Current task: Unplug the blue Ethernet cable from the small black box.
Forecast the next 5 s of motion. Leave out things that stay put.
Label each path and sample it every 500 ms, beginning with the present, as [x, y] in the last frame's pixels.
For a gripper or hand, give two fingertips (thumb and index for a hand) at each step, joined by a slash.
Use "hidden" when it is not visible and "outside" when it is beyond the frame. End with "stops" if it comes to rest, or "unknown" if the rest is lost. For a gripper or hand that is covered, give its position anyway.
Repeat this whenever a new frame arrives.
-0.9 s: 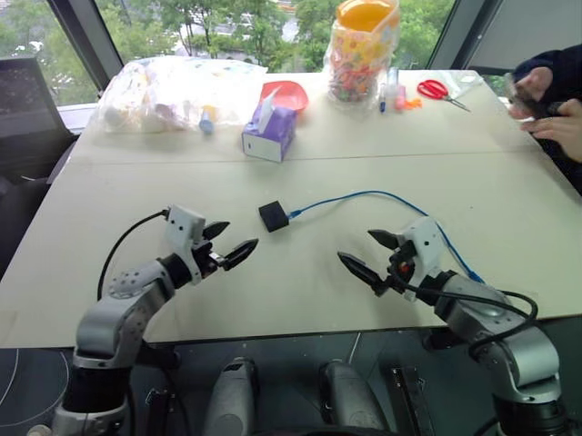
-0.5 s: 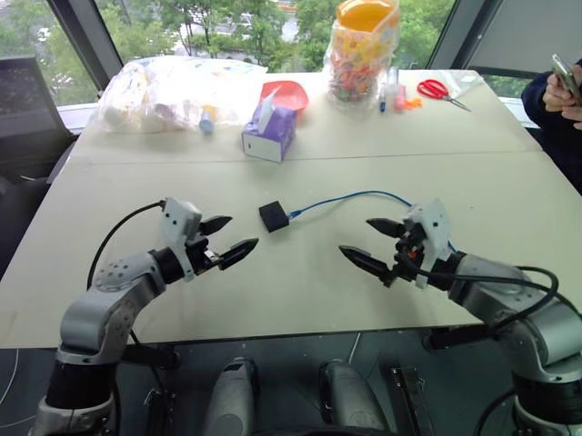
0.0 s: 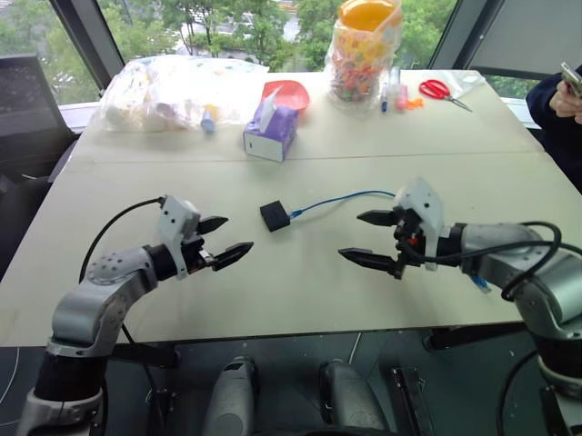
small black box: [274, 216] [274, 216] [274, 216] [264, 207] [284, 196] [269, 199] [266, 203] [263, 212] stops
blue Ethernet cable: [398, 207] [398, 207] [398, 207] [389, 204] [409, 206] [402, 212] [400, 214] [393, 225] [392, 230] [393, 231] [391, 237]
smartphone: [574, 80] [563, 88] [554, 104] [551, 106] [552, 107] [552, 110] stops
left gripper: [228, 219]/[254, 243] [231, 217]/[256, 242] [224, 221]/[251, 247] [220, 220]/[244, 246] [236, 203]/[255, 226] [265, 192]/[278, 216] [272, 196]/[278, 211] [270, 203]/[273, 217] stops
right gripper: [356, 217]/[338, 251] [310, 199]/[305, 232] [294, 200]/[293, 230] [283, 206]/[282, 216] [303, 201]/[303, 206] [293, 202]/[293, 208] [290, 202]/[290, 209] [298, 205]/[294, 241] [296, 210]/[287, 236] [291, 212]/[281, 230] [291, 217]/[284, 228]
hand on the left: [561, 85]/[557, 96] [565, 79]/[548, 93] [546, 91]/[534, 101] [540, 94]/[530, 103] [542, 96]/[532, 104] [542, 99]/[532, 108] [541, 101]/[531, 110] [537, 99]/[527, 108] [541, 100]/[530, 109] stops
hand on the right: [578, 83]/[558, 92] [578, 96]/[552, 101] outside outside outside outside outside outside outside outside outside

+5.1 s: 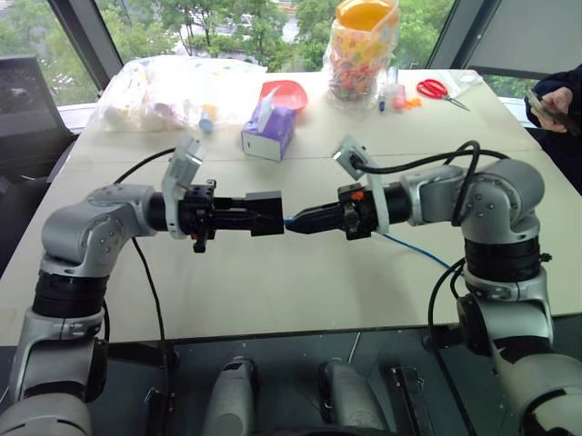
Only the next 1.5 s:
small black box: [265, 213] [257, 220] [266, 210] [293, 195]
blue Ethernet cable: [391, 238] [390, 239] [419, 204] [419, 204]
left gripper: [270, 204]/[274, 220] [263, 212]/[266, 227] [271, 205]/[274, 217] [295, 191]/[304, 203]
right gripper: [291, 218]/[285, 227] [295, 220]/[291, 227] [337, 162]/[336, 166] [350, 159]/[344, 163]

